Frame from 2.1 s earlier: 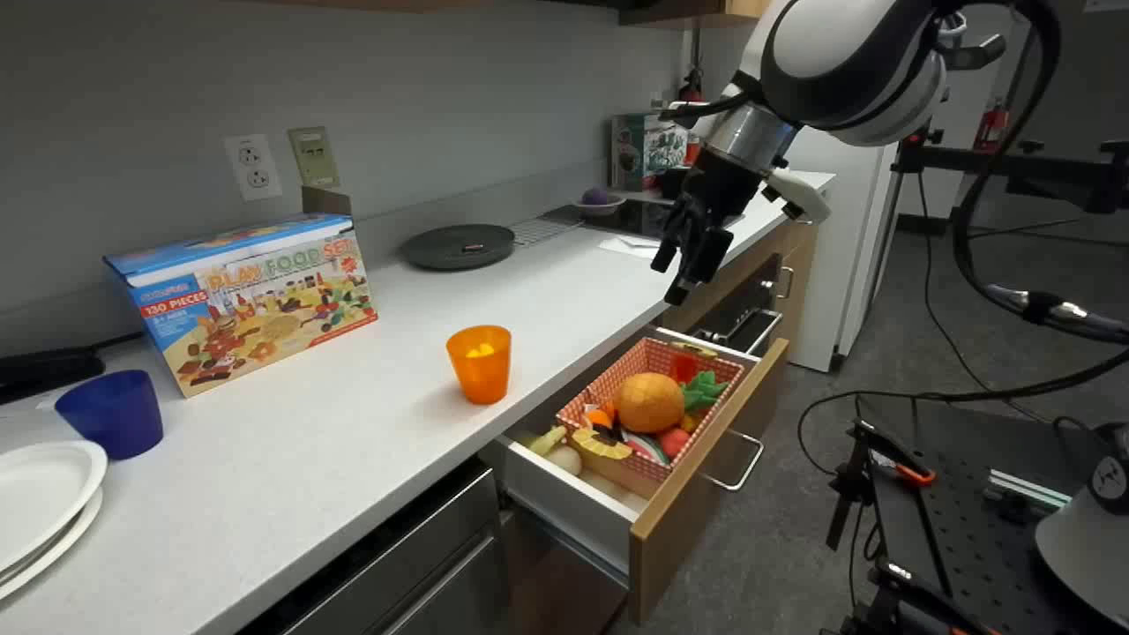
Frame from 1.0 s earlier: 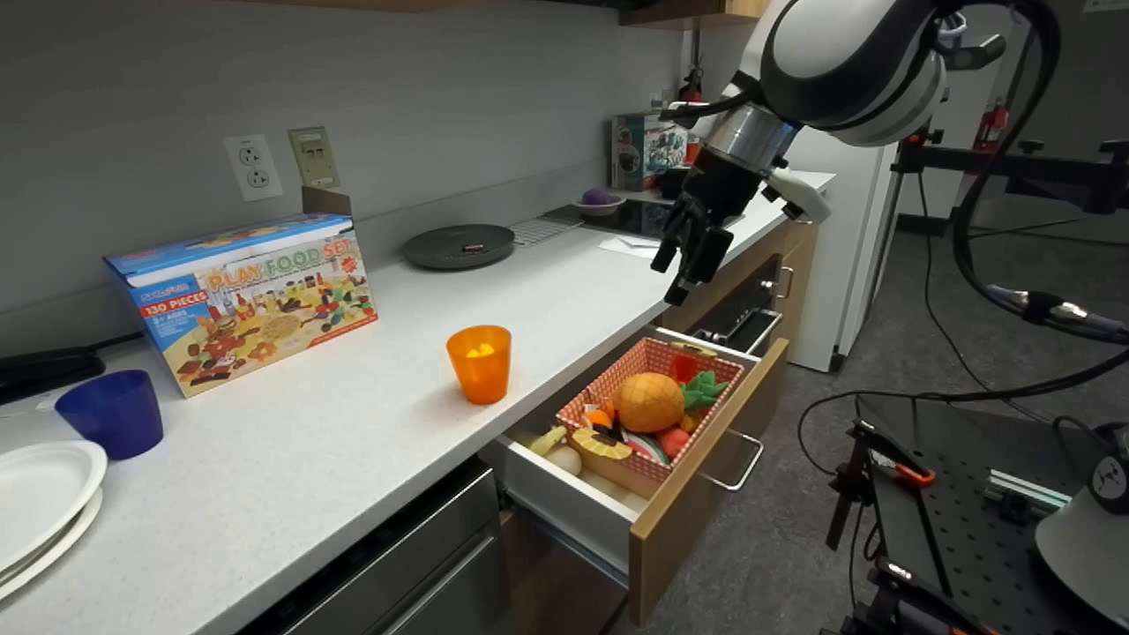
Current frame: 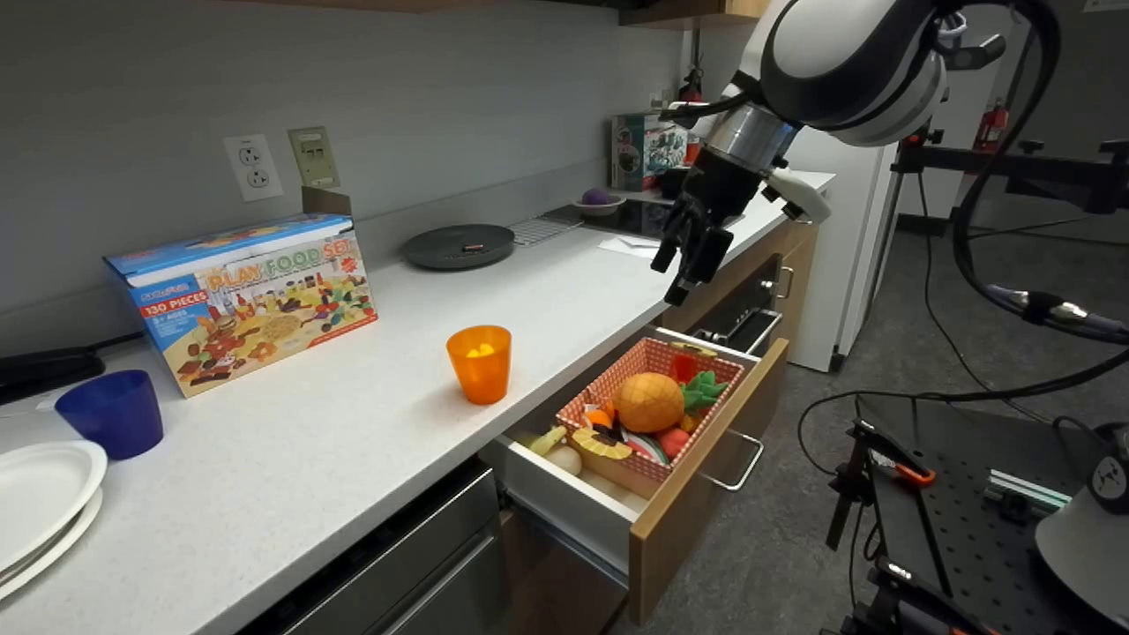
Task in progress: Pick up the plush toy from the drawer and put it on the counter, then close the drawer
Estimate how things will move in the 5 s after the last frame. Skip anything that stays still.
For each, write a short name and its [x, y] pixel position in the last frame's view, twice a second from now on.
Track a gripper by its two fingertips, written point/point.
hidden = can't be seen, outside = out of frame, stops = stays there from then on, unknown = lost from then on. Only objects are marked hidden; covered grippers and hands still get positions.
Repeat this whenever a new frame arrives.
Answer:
gripper: [657, 270]/[671, 301] [663, 270]/[674, 300] [667, 312]/[672, 342] [662, 349]/[660, 380] [635, 376]/[632, 409] [630, 393]/[627, 414] [636, 387]/[636, 397] [633, 382]/[632, 390] [635, 399]/[635, 407] [645, 397]/[648, 405] [645, 388]/[653, 394]

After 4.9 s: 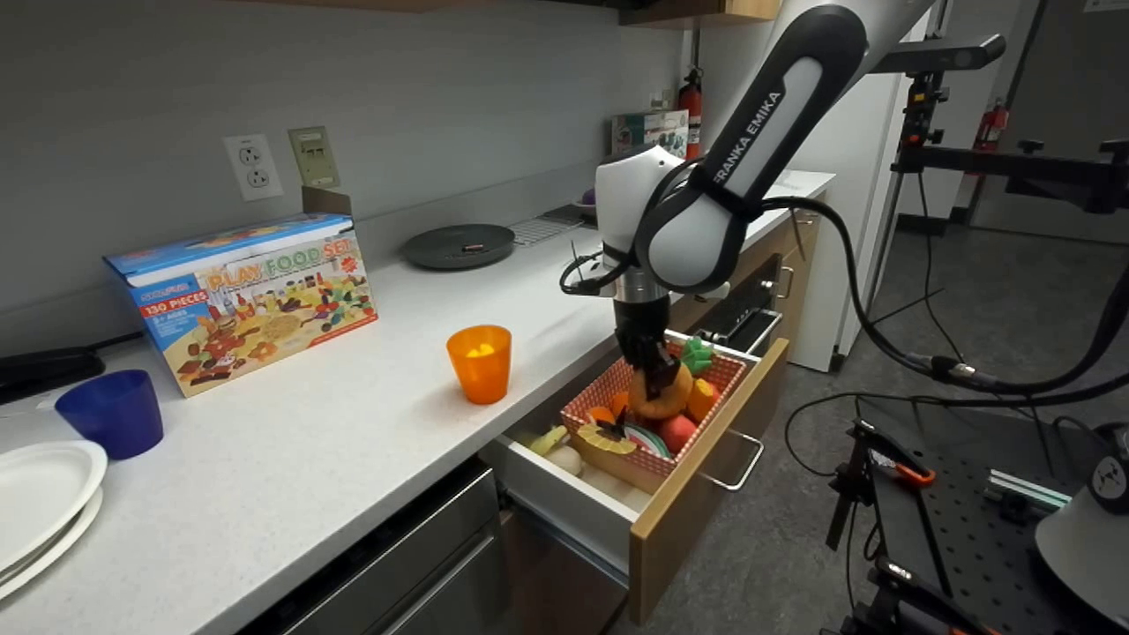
gripper: [646, 391]/[652, 397] [637, 376]/[662, 392] [661, 344]/[687, 376] [667, 344]/[694, 376] [661, 340]/[711, 363] [666, 336]/[725, 351] [666, 340]/[729, 350] [671, 344]/[734, 342] [674, 350]/[733, 340] [661, 351]/[718, 344] [646, 370]/[701, 362]

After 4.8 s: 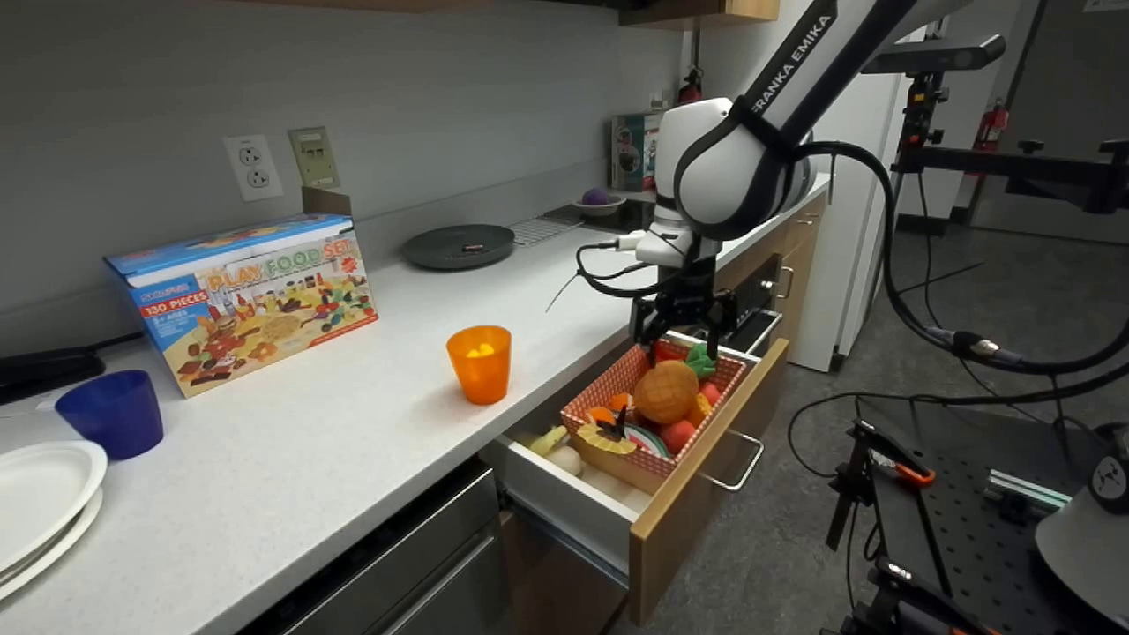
plush pineapple toy: [672, 386] [669, 388] [668, 386] [679, 357] [653, 275] [608, 249] [596, 259] [587, 272] [579, 284] stops
gripper: [653, 363]/[708, 355] [634, 383]/[686, 374] [648, 383]/[671, 380] [669, 352]/[677, 350] [645, 266]/[654, 264] [601, 234]/[609, 233] [578, 272]/[593, 271] [555, 263]/[600, 263] [563, 270]/[620, 265] [612, 331]/[675, 318] [680, 398]/[747, 381]

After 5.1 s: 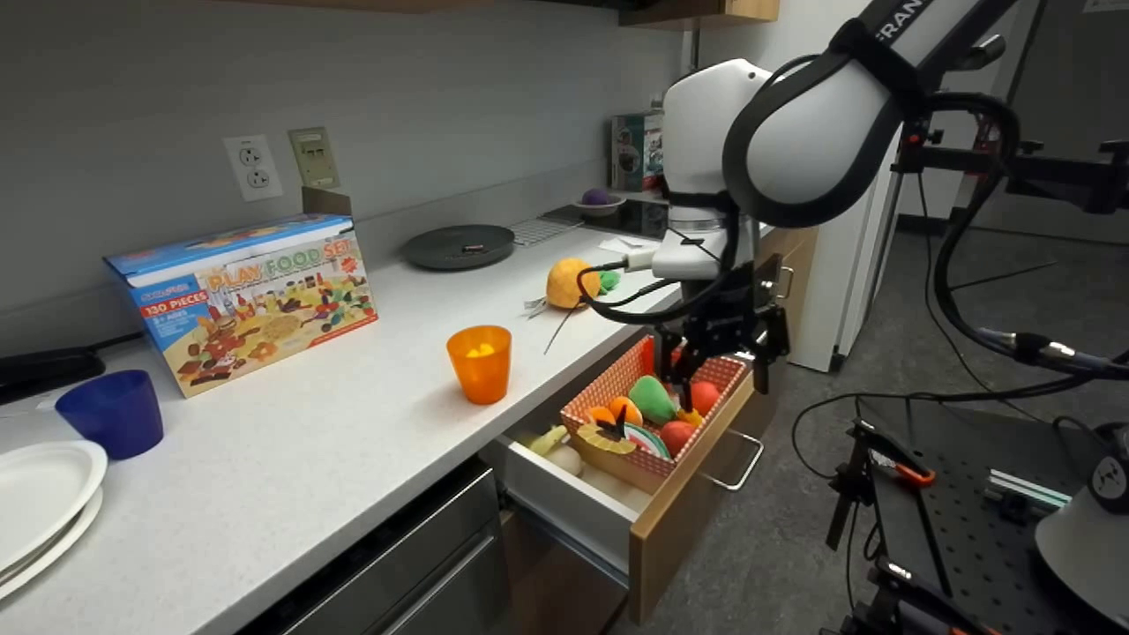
wooden-front drawer with metal handle: [649, 455] [649, 455] [649, 455] [646, 453] [627, 444] [604, 429] [581, 413] stops
red checkered basket of toy food: [653, 411] [653, 411] [653, 411] [649, 409] [632, 402] hidden hidden hidden hidden hidden hidden
gripper: [688, 405]/[756, 388] [736, 443]/[807, 425] [757, 449]/[828, 432] [743, 438]/[811, 425] [714, 418]/[778, 407] [669, 398]/[727, 387] [629, 369]/[684, 361] [618, 364]/[675, 355] [623, 352]/[686, 338] [644, 357]/[712, 342] [649, 357]/[716, 342]

